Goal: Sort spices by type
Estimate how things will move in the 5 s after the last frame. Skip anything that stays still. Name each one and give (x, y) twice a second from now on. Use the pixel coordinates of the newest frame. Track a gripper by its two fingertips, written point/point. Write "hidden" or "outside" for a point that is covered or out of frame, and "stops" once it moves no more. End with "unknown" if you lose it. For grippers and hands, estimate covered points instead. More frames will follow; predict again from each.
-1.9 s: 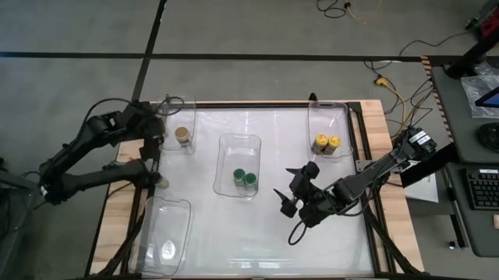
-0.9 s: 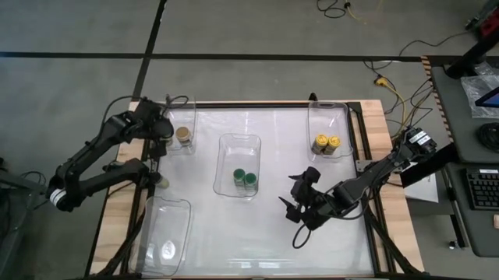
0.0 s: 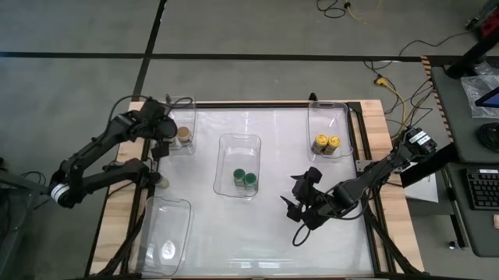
robot's left gripper: (169, 129)/(171, 141) (169, 129)/(171, 142) (169, 129)/(171, 142) (170, 129)/(172, 142) (171, 130)/(172, 143) (169, 126)/(171, 140) (169, 126)/(171, 140) (169, 125)/(172, 139) (167, 123)/(171, 138) (172, 123)/(176, 137) (173, 156)/(174, 169)
robot's right gripper: (281, 196)/(290, 178) (281, 196)/(290, 178) (281, 196)/(290, 178) (281, 196)/(290, 177) (281, 196)/(290, 178) (281, 196)/(290, 178) (281, 196)/(290, 178) (281, 196)/(290, 178) (280, 196)/(290, 178) (267, 189)/(277, 170) (263, 186)/(273, 167)

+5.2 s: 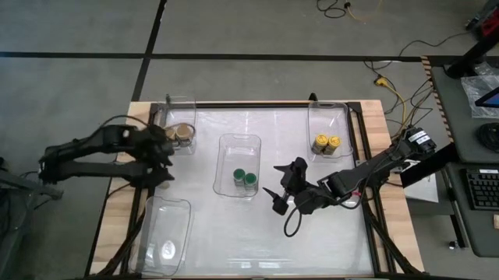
black-lidded jar of greenish spice: (160, 180) hidden hidden hidden hidden hidden hidden hidden (171, 194) hidden hidden
robot's left gripper: (172, 166)/(174, 179) (167, 165)/(167, 179) (162, 165)/(161, 180) (158, 169)/(156, 185) (156, 170)/(155, 185) (160, 171)/(160, 182) (162, 172)/(161, 181) (174, 174)/(174, 184) (159, 189)/(161, 198) (156, 204)/(160, 213) (156, 217)/(160, 227)

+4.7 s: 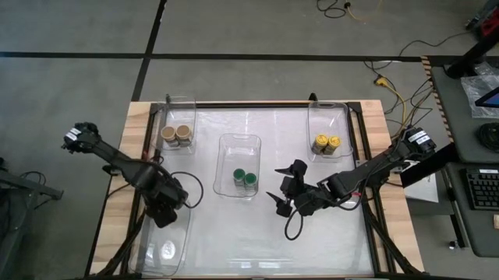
robot's left gripper: (155, 207)/(160, 215) (155, 223)/(159, 232) (150, 238)/(154, 247) (146, 246)/(152, 255) (147, 248)/(154, 255) (148, 251)/(157, 257) (146, 254)/(154, 260) (147, 250)/(158, 259) (146, 249)/(158, 261) (140, 240)/(154, 251) (140, 254)/(153, 267)
robot's right gripper: (267, 191)/(274, 171) (267, 208)/(272, 186) (266, 223)/(269, 201) (267, 231)/(269, 208) (271, 238)/(273, 214) (274, 243)/(275, 219) stops

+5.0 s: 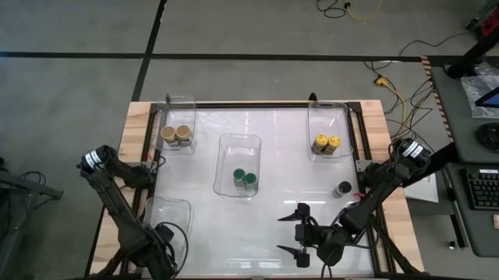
robot's left gripper: (140, 254)/(153, 267) (158, 236)/(169, 250) (202, 210)/(210, 228) (212, 195)/(223, 211) (219, 185)/(231, 199) (219, 184)/(230, 198) (219, 185)/(230, 199) (219, 186)/(230, 199) (218, 188)/(228, 202) (209, 202)/(212, 218) (192, 209)/(194, 225)
robot's right gripper: (277, 245)/(278, 221) (277, 246)/(278, 222) (310, 214)/(312, 192) (335, 197)/(341, 177) (336, 194)/(350, 181) (337, 196)/(352, 185) (339, 194)/(348, 188) (334, 189)/(346, 182) (337, 191)/(345, 186) (313, 206)/(319, 198) (262, 227)/(262, 216)

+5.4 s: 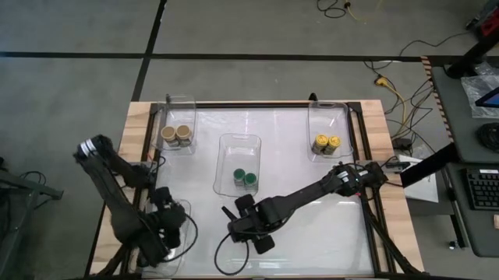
robot's left gripper: (178, 203)/(182, 220) (193, 208)/(195, 226) (199, 202)/(200, 221) (201, 203)/(203, 222) (220, 211)/(220, 230) (243, 215)/(247, 234) (249, 211)/(255, 229) (249, 212)/(256, 228) (248, 212)/(254, 226) (247, 221)/(250, 232) (196, 239)/(198, 252)
robot's right gripper: (251, 231)/(246, 221) (253, 228)/(248, 218) (254, 227)/(248, 217) (251, 230)/(244, 217) (257, 228)/(249, 208) (269, 220)/(266, 199) (282, 226)/(280, 205) (285, 234)/(283, 212) (285, 235)/(284, 213) (285, 235)/(284, 213) (276, 235)/(276, 213)

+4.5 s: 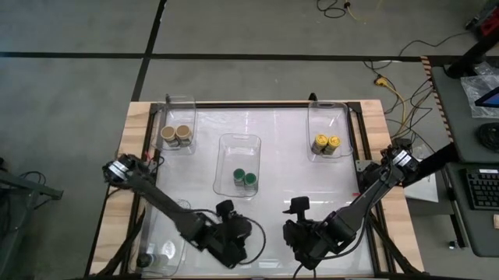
robot's left gripper: (247, 221)/(250, 232) (196, 239)/(198, 252) (169, 248)/(171, 261) (164, 252)/(167, 264) (164, 251)/(168, 262) (163, 247)/(169, 257) (166, 249)/(172, 259) (166, 251)/(172, 261) (164, 249)/(172, 263) (165, 245)/(174, 260) (159, 245)/(167, 260)
robot's right gripper: (285, 235)/(284, 213) (276, 235)/(276, 213) (267, 236)/(268, 213) (261, 231)/(265, 208) (263, 231)/(266, 208) stops

